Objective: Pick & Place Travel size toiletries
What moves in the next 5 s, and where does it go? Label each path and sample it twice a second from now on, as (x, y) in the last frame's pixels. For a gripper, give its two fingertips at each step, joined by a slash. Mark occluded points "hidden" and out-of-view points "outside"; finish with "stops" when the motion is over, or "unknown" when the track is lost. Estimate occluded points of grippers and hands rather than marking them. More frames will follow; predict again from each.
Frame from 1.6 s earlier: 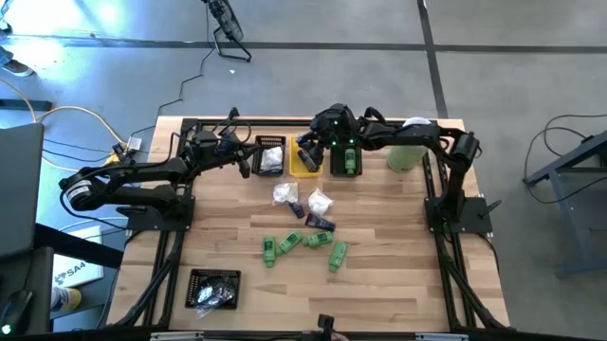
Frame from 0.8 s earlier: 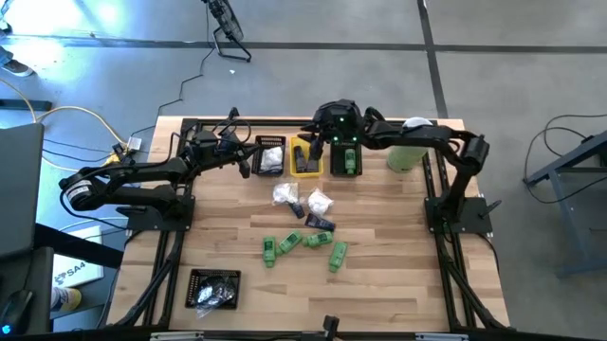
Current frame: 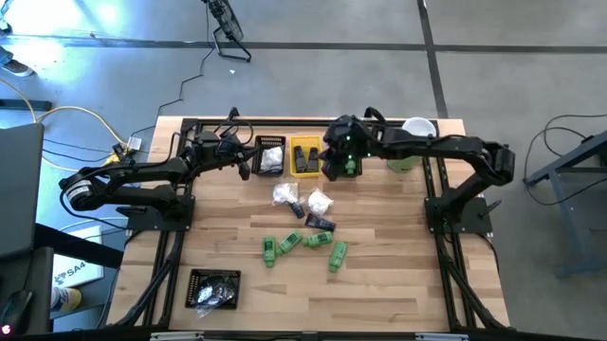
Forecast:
robot's right gripper: (318, 157)/(318, 157) (315, 164)/(315, 164) (309, 151)/(309, 151) (314, 155)/(314, 155) (315, 157)/(315, 156) (318, 148)/(318, 148) (318, 152)/(318, 152) (316, 171)/(316, 171) (330, 214)/(330, 214) (345, 256)/(346, 256) (337, 262)/(352, 263)

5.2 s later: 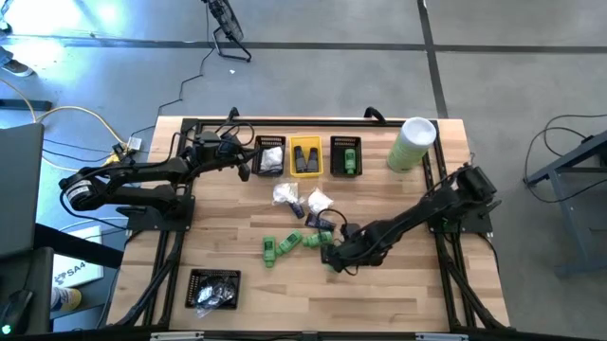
small green bottle: (338, 256) hidden (347, 250) (348, 247) (347, 225) (349, 182) (350, 158) (348, 158) (346, 159) stops
robot's right gripper: (331, 260)/(348, 261) (337, 245)/(350, 247) (342, 237)/(352, 236) (343, 237)/(352, 235) (340, 214)/(349, 213) (342, 172)/(350, 170) (343, 144)/(351, 141) (338, 148)/(346, 145) (338, 148)/(345, 145) (338, 152)/(345, 148) (336, 153)/(347, 147)

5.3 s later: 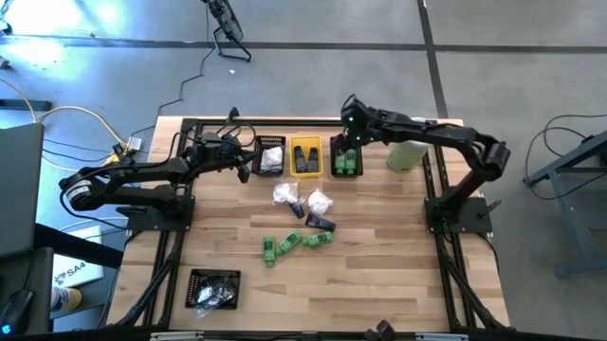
robot's right gripper: (337, 142)/(347, 137) (338, 128)/(345, 123) (337, 120)/(341, 116) (336, 122)/(336, 122) (329, 139)/(329, 139) (328, 144)/(328, 144) (334, 150)/(334, 150) (358, 144)/(358, 144) (372, 144)/(372, 144) (377, 148)/(377, 148) (378, 147)/(378, 147)

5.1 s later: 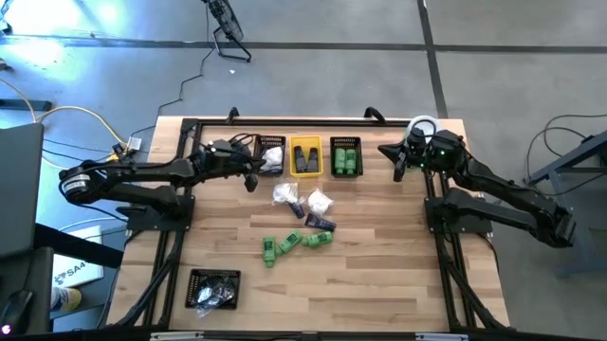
robot's left gripper: (266, 162)/(266, 162) (271, 165)/(271, 165) (271, 174)/(271, 174) (267, 183)/(267, 183) (267, 194)/(267, 194) (267, 194)/(267, 198) (266, 197)/(270, 210) (268, 212)/(276, 216) (269, 202)/(278, 200) (268, 198)/(277, 195) (270, 195)/(279, 191)

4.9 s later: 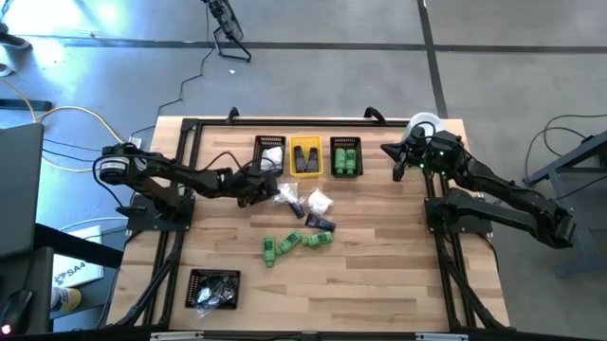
clear bag with white contents: (285, 193) (285, 193) (290, 197) (294, 198) (297, 181) (279, 159) (269, 152) stops
robot's left gripper: (270, 196)/(279, 192) (274, 196)/(279, 193) (281, 200)/(281, 199) (285, 198)/(285, 198) (288, 183)/(288, 183) (269, 161)/(269, 161) (257, 141)/(257, 141) (263, 142)/(263, 142) (264, 141)/(264, 141) (265, 145)/(265, 145) (266, 142)/(271, 147)

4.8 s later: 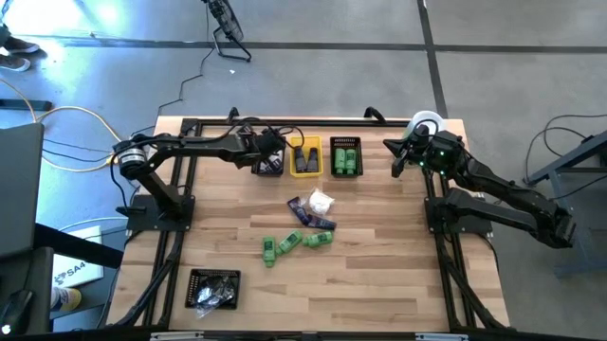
robot's left gripper: (265, 144)/(266, 145) (270, 131)/(278, 140) (278, 120)/(288, 125) (291, 121)/(296, 123) (303, 137)/(303, 138) (308, 141)/(308, 141) (310, 154)/(310, 154) (303, 160)/(307, 165) (302, 165)/(310, 169) (292, 186)/(303, 184) (309, 206)/(321, 203)
robot's right gripper: (383, 141)/(383, 141) (383, 141)/(383, 141) (382, 143)/(382, 143) (381, 144)/(381, 144) (381, 139)/(381, 139) (372, 151)/(372, 151) (370, 162)/(370, 162) (370, 164)/(370, 164) (370, 163)/(370, 163) (369, 160)/(369, 160) (370, 166)/(370, 166)

